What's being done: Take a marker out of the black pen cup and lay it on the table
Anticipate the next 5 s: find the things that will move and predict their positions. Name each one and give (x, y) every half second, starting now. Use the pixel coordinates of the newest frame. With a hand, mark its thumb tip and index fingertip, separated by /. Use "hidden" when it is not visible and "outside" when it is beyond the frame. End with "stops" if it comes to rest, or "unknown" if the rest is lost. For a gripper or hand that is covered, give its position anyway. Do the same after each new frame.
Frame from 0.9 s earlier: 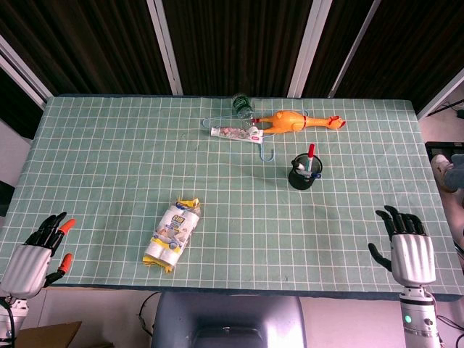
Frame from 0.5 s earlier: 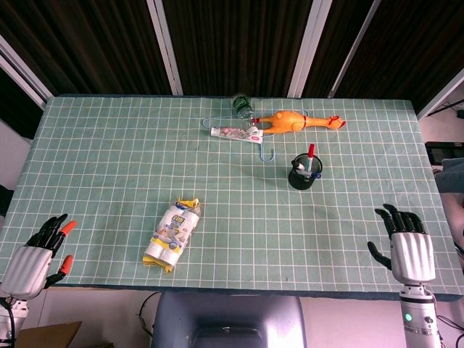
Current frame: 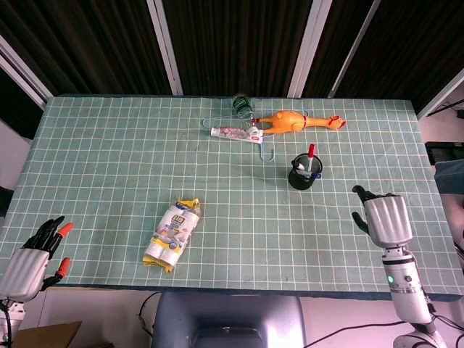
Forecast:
white marker with blue cap: (308, 174) (308, 174) (308, 174) (308, 174) (308, 174) (308, 174) (309, 174) (308, 172) (284, 173) (258, 193) (260, 216)
right robot hand: (354, 213)/(355, 189) (331, 192)/(331, 173) (324, 186)/(324, 172) (319, 182)/(319, 171) (317, 181)/(316, 171) (316, 178)/(316, 172) (317, 177)/(317, 171) (316, 175)/(316, 170) (292, 178)/(294, 172) (267, 196)/(266, 189) (272, 215)/(271, 208)

